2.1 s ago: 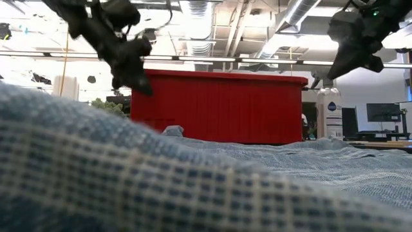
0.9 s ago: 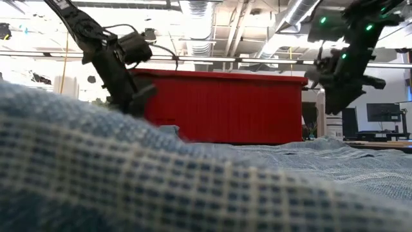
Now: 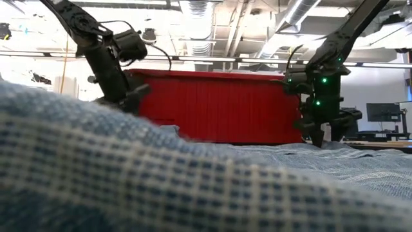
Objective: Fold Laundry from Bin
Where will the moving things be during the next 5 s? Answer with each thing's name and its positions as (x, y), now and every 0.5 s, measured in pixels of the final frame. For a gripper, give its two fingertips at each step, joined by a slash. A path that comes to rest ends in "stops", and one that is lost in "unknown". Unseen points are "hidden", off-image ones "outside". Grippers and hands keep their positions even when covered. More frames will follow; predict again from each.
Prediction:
blue plaid shirt: (187, 173) (187, 173) (189, 172) (190, 171) (193, 168) (196, 164) (199, 160) (199, 160) (198, 161) (191, 167) (187, 170)
robot's left gripper: (130, 129)/(137, 128) (127, 153)/(133, 153) (128, 145)/(128, 145) (138, 119)/(138, 119) (142, 96)/(142, 96) (137, 76)/(137, 76) (131, 66)/(131, 66) (117, 60)/(117, 60) (101, 69)/(101, 69) (97, 82)/(97, 80) (102, 57)/(100, 34)
robot's right gripper: (320, 161)/(337, 157) (320, 159)/(333, 156) (326, 155)/(326, 155) (323, 132)/(323, 132) (318, 111)/(318, 111) (327, 96)/(327, 96) (344, 87)/(344, 87) (365, 87)/(366, 87) (390, 103)/(392, 103) (394, 107)/(401, 107) (364, 79)/(370, 84)

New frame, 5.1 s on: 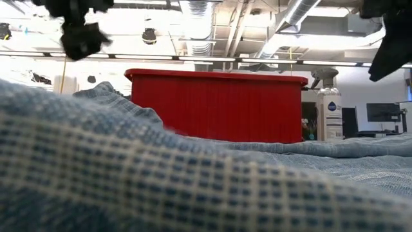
blue plaid shirt: (187, 170) (187, 170) (187, 170) (187, 170) (187, 170) (192, 168) (198, 166) (197, 167) (193, 168) (187, 170) (187, 170)
robot's left gripper: (114, 37)/(110, 10) (140, 52)/(136, 28) (175, 71)/(170, 51) (172, 78)/(166, 57) (167, 80)/(161, 60) (164, 84)/(159, 64) (158, 86)/(153, 65) (157, 84)/(151, 63) (157, 84)/(151, 63) (160, 71)/(152, 48) (163, 77)/(150, 62)
robot's right gripper: (369, 80)/(370, 86) (386, 85)/(373, 93) (396, 105)/(375, 113) (380, 133)/(366, 137) (388, 153)/(379, 154) (367, 124)/(367, 124) (390, 108)/(389, 108) outside outside outside (411, 97)/(406, 106)

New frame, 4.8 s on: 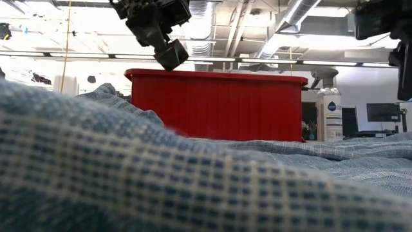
robot's left gripper: (175, 64)/(163, 49) (161, 107)/(147, 94) (153, 128)/(144, 123) (155, 83)/(154, 83) (135, 68)/(135, 68) (138, 110)/(138, 110) (107, 85)/(93, 73) (154, 51)/(150, 41) (100, 109)/(103, 105) (72, 135)/(71, 132) (66, 137)/(66, 137)
robot's right gripper: (411, 96)/(406, 106) (411, 96)/(406, 106) (411, 95)/(406, 105) (404, 92)/(399, 103) (383, 101)/(381, 111) (368, 137)/(366, 139) (357, 118)/(356, 123) (341, 125)/(344, 126) (342, 125)/(344, 127) (339, 126)/(343, 127) (314, 129)/(324, 130)

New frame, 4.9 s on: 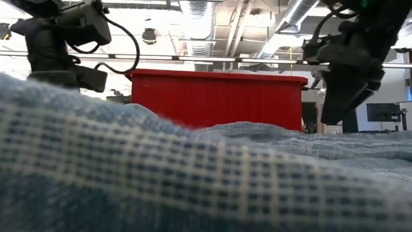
blue plaid shirt: (189, 169) (192, 168) (191, 168) (189, 169) (189, 169) (189, 169) (189, 169) (192, 163) (195, 158) stops
robot's left gripper: (68, 139)/(68, 139) (67, 136)/(67, 136) (75, 134)/(75, 134) (96, 115)/(96, 115) (71, 125)/(73, 125) (73, 110)/(76, 107) (71, 108)/(72, 107) (45, 145)/(45, 145) (55, 150)/(55, 150) (41, 150)/(41, 150) (89, 119)/(91, 116)
robot's right gripper: (318, 128)/(327, 129) (309, 143)/(319, 144) (339, 148)/(340, 148) (323, 134)/(324, 134) (307, 137)/(312, 138) (309, 142)/(312, 143) (337, 163)/(337, 163) (334, 162)/(334, 162) (333, 160)/(333, 160) (305, 137)/(306, 137) (270, 123)/(275, 126)

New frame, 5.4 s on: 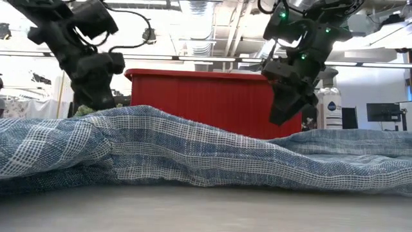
robot's left gripper: (115, 119)/(118, 115) (122, 133)/(123, 129) (122, 130)/(122, 130) (132, 103)/(132, 102) (136, 122)/(138, 117) (134, 133)/(137, 126) (136, 135)/(136, 135) (138, 102)/(138, 102) (150, 82)/(151, 80) (145, 128)/(148, 122) (141, 132)/(143, 123)

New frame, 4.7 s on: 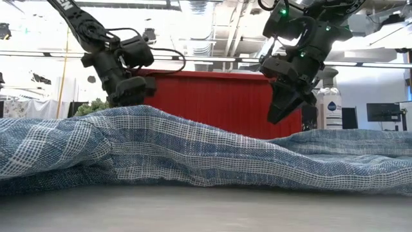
robot's left gripper: (141, 136)/(146, 129) (137, 134)/(138, 132) (135, 116)/(135, 116) (95, 101)/(95, 101) (85, 109)/(85, 109) (81, 109)/(82, 108) (76, 109)/(77, 109) (79, 109)/(80, 109) (79, 109)/(80, 109) (79, 106)/(79, 106) (80, 121)/(81, 121)
robot's right gripper: (265, 125)/(269, 127) (265, 125)/(269, 127) (265, 125)/(269, 127) (265, 125)/(269, 127) (240, 102)/(244, 107) (173, 90)/(182, 106) (142, 120)/(155, 134) (138, 131)/(151, 145) (142, 137)/(142, 138) (148, 115)/(149, 115) (159, 131)/(160, 132)

